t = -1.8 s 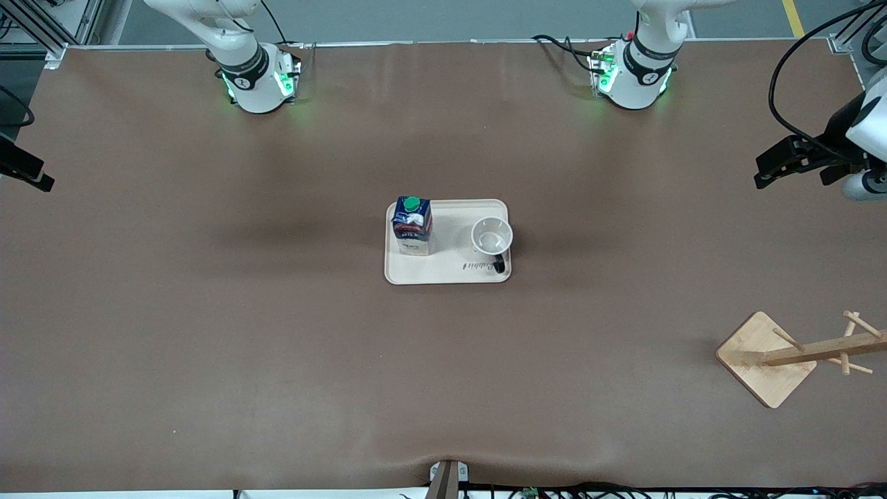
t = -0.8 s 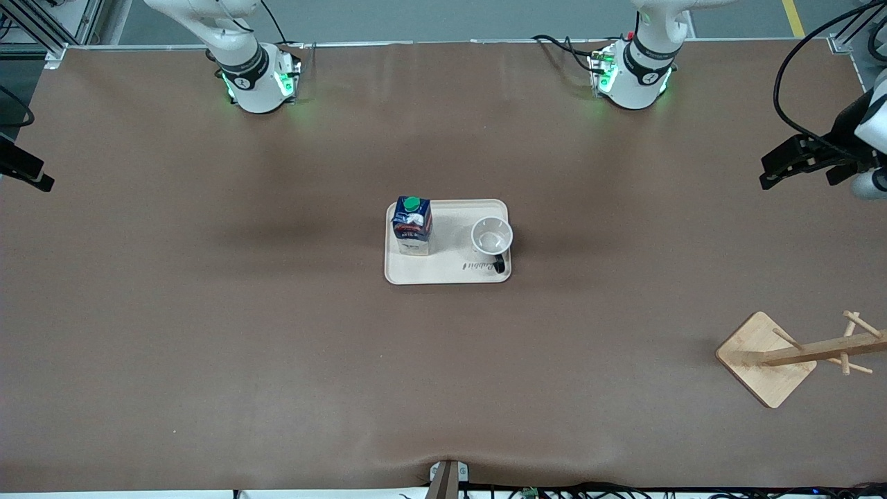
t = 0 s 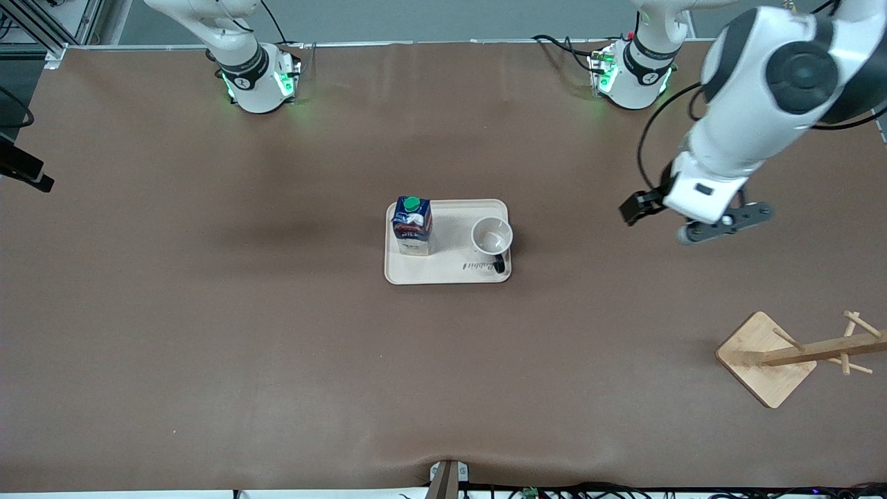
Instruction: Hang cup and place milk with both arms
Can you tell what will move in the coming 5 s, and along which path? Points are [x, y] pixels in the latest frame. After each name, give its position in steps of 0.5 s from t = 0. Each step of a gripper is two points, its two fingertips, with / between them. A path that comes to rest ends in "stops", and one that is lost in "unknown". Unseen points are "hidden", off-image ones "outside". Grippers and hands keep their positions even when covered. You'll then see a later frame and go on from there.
white smiley mug: [492, 238] [492, 238] [492, 238] [492, 238] [492, 238] [491, 239] [489, 239] [493, 244] [521, 262] [573, 278] [654, 274]
robot's left gripper: [631, 220]/[677, 206] [563, 232]/[602, 217] [522, 234]/[560, 224] [510, 230]/[544, 221] [504, 228]/[532, 220] [493, 232]/[516, 225] [495, 230]/[503, 228] [504, 238]/[506, 237] [533, 248]/[535, 248] [587, 270]/[589, 269] [674, 266]/[677, 265]
robot's right gripper: outside/[49, 186] outside/[49, 187] outside/[49, 187] outside/[50, 187] outside/[51, 186] outside/[51, 186] [2, 184]/[58, 189] [27, 197]/[78, 201] [49, 213]/[98, 216] [104, 216]/[152, 217] [201, 219]/[245, 225]

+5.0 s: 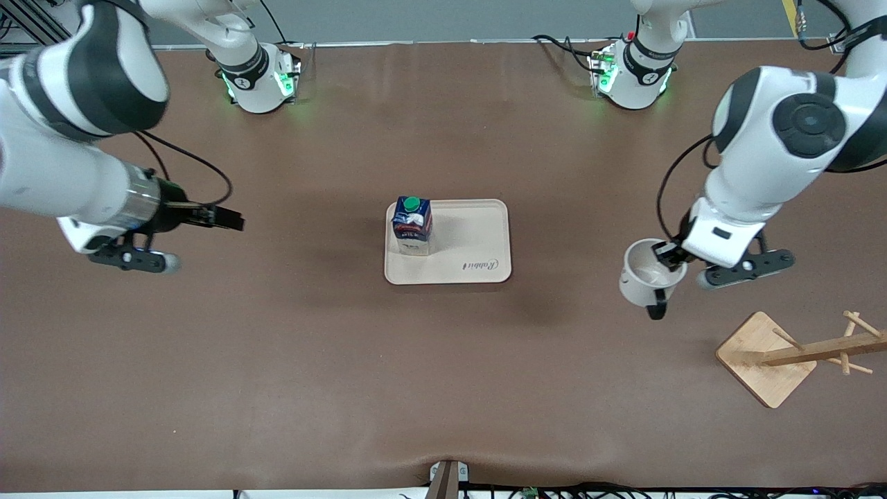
white smiley mug: [651, 274] [706, 273] [760, 272] [808, 272] [815, 276] [825, 279] [832, 284] [832, 290] [832, 304] [832, 318] [828, 327]
blue and white milk carton: [412, 226] [412, 226] [412, 226] [412, 226] [412, 226] [412, 226] [412, 226] [411, 226] [396, 233] [367, 242] [276, 262]
robot's left gripper: [671, 266]/[674, 266] [755, 263]/[758, 262] [803, 261]/[806, 260] [826, 264]/[828, 264] [832, 268]/[835, 267] [843, 270]/[845, 270] [851, 277]/[853, 277] [848, 283]/[850, 283] [838, 288]/[857, 285] [817, 282]/[857, 274] [782, 263]/[823, 253]
robot's right gripper: [197, 218]/[241, 224] [295, 216]/[335, 229] [354, 220]/[389, 238] [378, 205]/[417, 219] [384, 206]/[424, 218] [393, 208]/[431, 220] [391, 213]/[429, 225] [397, 218]/[421, 226] [398, 221]/[419, 228] [345, 230]/[368, 238] [216, 262]/[239, 269]

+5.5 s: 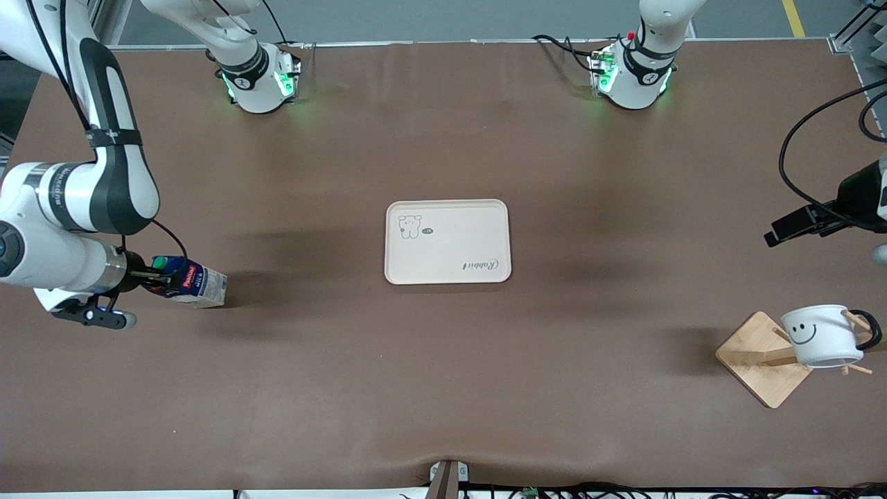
blue and white milk carton: [188, 281] [177, 271] [170, 265] stops
robot's left gripper: [769, 241]/[817, 232] [810, 228]/[865, 217] [817, 226]/[873, 215] [821, 217]/[880, 204] [805, 199]/[866, 186] [805, 192]/[864, 179] [800, 190]/[859, 177] [788, 189]/[847, 179] [771, 185]/[831, 179] [733, 182]/[792, 178] [740, 177]/[799, 173]
robot's right gripper: [153, 277]/[176, 282] [139, 261]/[161, 265] [137, 259]/[159, 263] [132, 255]/[172, 262] [124, 264]/[166, 271] [51, 264]/[102, 274] [24, 226]/[82, 236] outside/[56, 192] outside/[43, 184] outside/[51, 179] outside/[56, 174]

